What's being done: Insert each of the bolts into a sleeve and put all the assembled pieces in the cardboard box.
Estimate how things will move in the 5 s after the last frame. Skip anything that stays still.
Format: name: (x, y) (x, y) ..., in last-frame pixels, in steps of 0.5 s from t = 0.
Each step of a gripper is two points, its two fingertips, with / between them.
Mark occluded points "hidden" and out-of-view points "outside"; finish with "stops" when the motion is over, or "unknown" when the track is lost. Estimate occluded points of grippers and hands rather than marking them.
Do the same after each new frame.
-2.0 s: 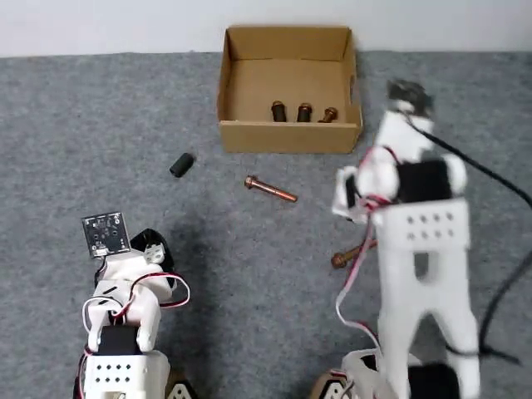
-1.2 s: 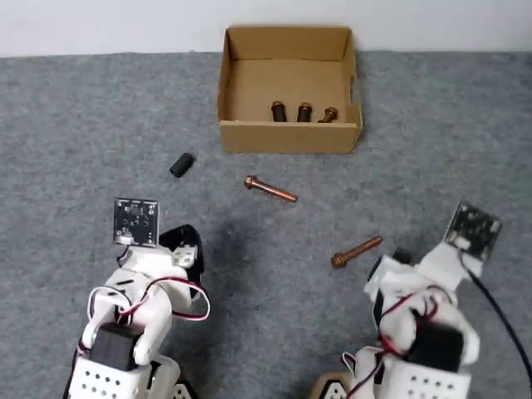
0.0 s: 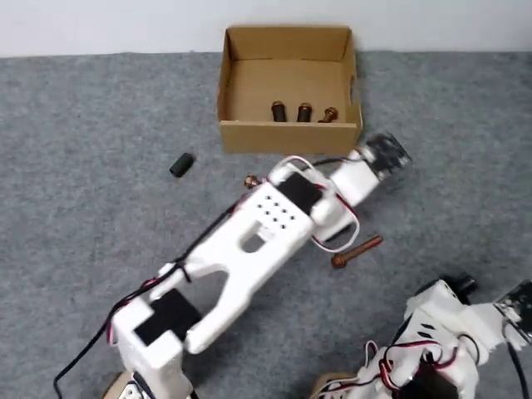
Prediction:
copper bolt: (357, 252) hidden (362, 253) (332, 247) (280, 239) (229, 230) (212, 232) (217, 242) (222, 249) (225, 246) (228, 242)
black sleeve: (463, 288) (468, 289) (468, 289) (465, 287) (460, 284) (454, 281) stops
left gripper: (332, 213)/(346, 226) (349, 240)/(360, 257) (354, 246)/(361, 257) (325, 244)/(332, 251) (275, 238)/(283, 240) (225, 233)/(233, 229) (206, 235)/(214, 230) (208, 244)/(216, 237) (212, 249)/(218, 244) (218, 243)/(223, 246) (224, 237)/(227, 247)
right gripper: (450, 279)/(466, 298) (453, 282)/(469, 302) (453, 282)/(469, 302) (450, 280)/(466, 300) (445, 277)/(462, 297) (440, 275)/(458, 294) stops

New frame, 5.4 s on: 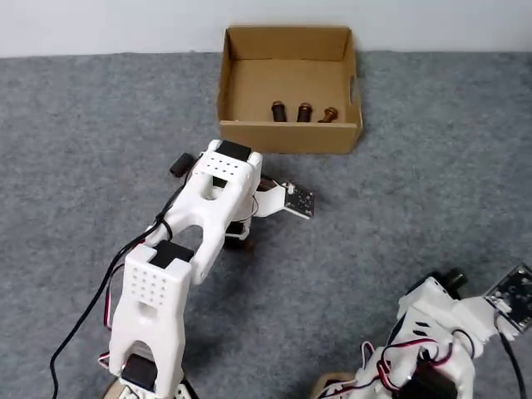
copper bolt: (231, 239) (233, 234) hidden (212, 221) (195, 226) (196, 219) (219, 226) (242, 234) (243, 226) (250, 245) (281, 250)
black sleeve: (452, 280) (451, 280) (437, 275) (393, 261) (352, 261) (315, 267) (296, 261) (278, 254) (272, 256) (268, 261) (293, 259)
left gripper: (229, 232)/(231, 249) (232, 224)/(234, 236) (233, 205)/(240, 212) (212, 209)/(223, 214) (188, 222)/(204, 222) (185, 212)/(203, 209) (207, 221)/(226, 217) (229, 229)/(249, 225) (229, 220)/(249, 216) (233, 240)/(257, 238) (207, 239)/(227, 238)
right gripper: (438, 273)/(456, 293) (437, 273)/(455, 292) (423, 270)/(443, 286) (380, 260)/(402, 271) (340, 264)/(361, 268) (304, 273)/(324, 270) (286, 269)/(305, 259) (269, 265)/(285, 249) (261, 264)/(278, 246) (257, 268)/(273, 249) (282, 264)/(299, 250)

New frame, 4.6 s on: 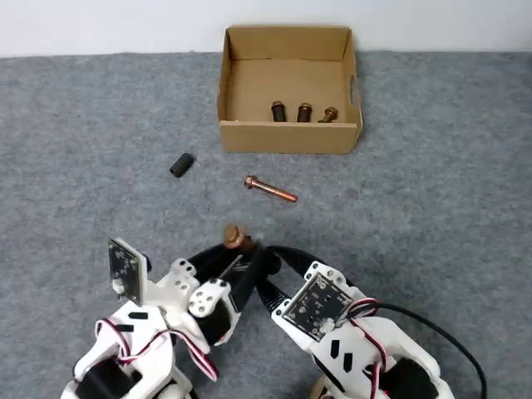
copper bolt: (251, 250) (288, 250) (325, 250) (354, 237) (350, 173) (341, 101) (325, 71) (313, 90) hidden (302, 88) (302, 88)
black sleeve: (268, 262) (299, 259) (330, 256) (354, 240) (350, 174) (341, 101) (325, 71) (313, 90) hidden (303, 89) (303, 89)
left gripper: (234, 245)/(258, 244) (200, 238)/(219, 236) (166, 230)/(179, 229) (141, 226)/(148, 226) (146, 238)/(153, 239) (150, 244)/(158, 246) (151, 245)/(159, 247) (151, 246)/(159, 247) (151, 247)/(159, 249) stops
right gripper: (257, 269)/(273, 249) (288, 262)/(306, 250) (319, 255)/(339, 250) (343, 237)/(364, 238) (340, 177)/(360, 175) (333, 104)/(350, 102) (318, 73)/(334, 71) (300, 92)/(319, 87) (267, 96)/(294, 88) (194, 130)/(216, 116) (177, 170)/(197, 156)

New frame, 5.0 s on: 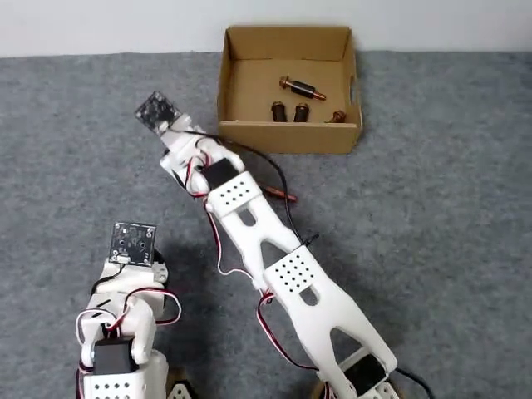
black sleeve: hidden hidden hidden hidden (255, 220) (254, 220) (254, 220) (254, 220) (253, 221) (258, 228) (257, 231)
right gripper: (177, 170)/(197, 156) (192, 175)/(210, 162) (194, 175)/(209, 164) (195, 175)/(207, 166) (230, 172)/(243, 163) (245, 169)/(263, 159) (254, 193)/(285, 189) (237, 208)/(276, 198) (234, 223)/(269, 214) (254, 223)/(288, 216) (254, 225)/(287, 220)

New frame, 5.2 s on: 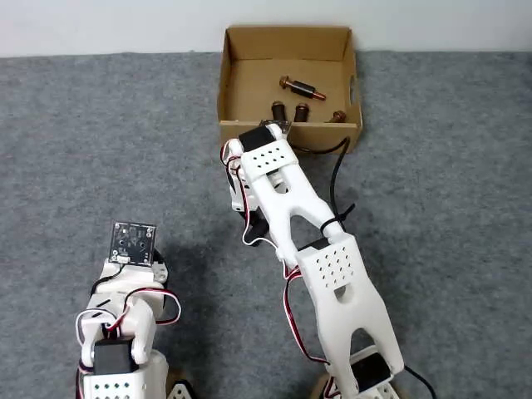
black sleeve: (257, 232) (260, 230) (260, 230) (262, 230) (273, 215) hidden hidden (389, 261) stops
left gripper: (147, 248)/(155, 249) (147, 248)/(155, 249) (147, 248)/(155, 249) (147, 248)/(155, 249) (151, 248)/(159, 249) (154, 249)/(161, 251) (162, 232)/(171, 234) (171, 215)/(181, 217) (174, 181)/(207, 186) (223, 173)/(257, 169) (243, 181)/(276, 168)
right gripper: (254, 226)/(287, 221) (253, 226)/(286, 222) (254, 235)/(288, 234) (255, 234)/(272, 233) (264, 222)/(282, 220) (348, 230)/(363, 237) (360, 242)/(379, 252) (372, 254)/(394, 267) (375, 258)/(397, 270) stops

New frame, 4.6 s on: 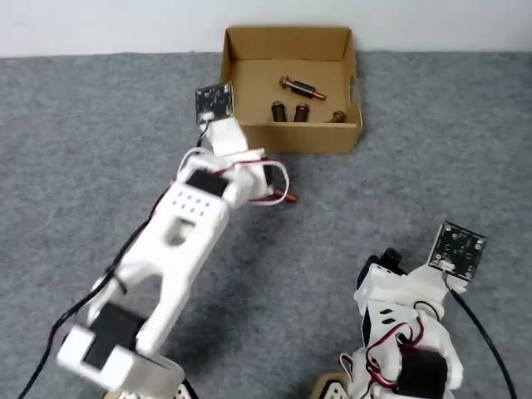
copper bolt: (270, 189) (270, 189) (270, 190) (260, 195) (253, 175) (249, 136) (234, 152) (212, 200) (207, 233) (222, 243) (231, 248)
black sleeve: (389, 261) (389, 261) (389, 261) (389, 261) (389, 261) (379, 260) (354, 261) (311, 270) (269, 285) (255, 285) (248, 287)
left gripper: (233, 173)/(267, 166) (246, 184)/(278, 168) (251, 189)/(278, 177) (249, 191)/(264, 185) (246, 168)/(258, 163) (242, 123)/(255, 119) (225, 131)/(241, 128) (199, 179)/(217, 177) (191, 215)/(209, 213) (203, 226)/(222, 223) (216, 229)/(236, 227)
right gripper: (375, 258)/(397, 270) (375, 258)/(397, 270) (375, 258)/(397, 270) (375, 258)/(397, 270) (374, 258)/(397, 270) (365, 258)/(388, 269) (341, 262)/(364, 268) (298, 275)/(321, 273) (258, 292)/(279, 281) (245, 290)/(263, 274) (237, 291)/(253, 273)

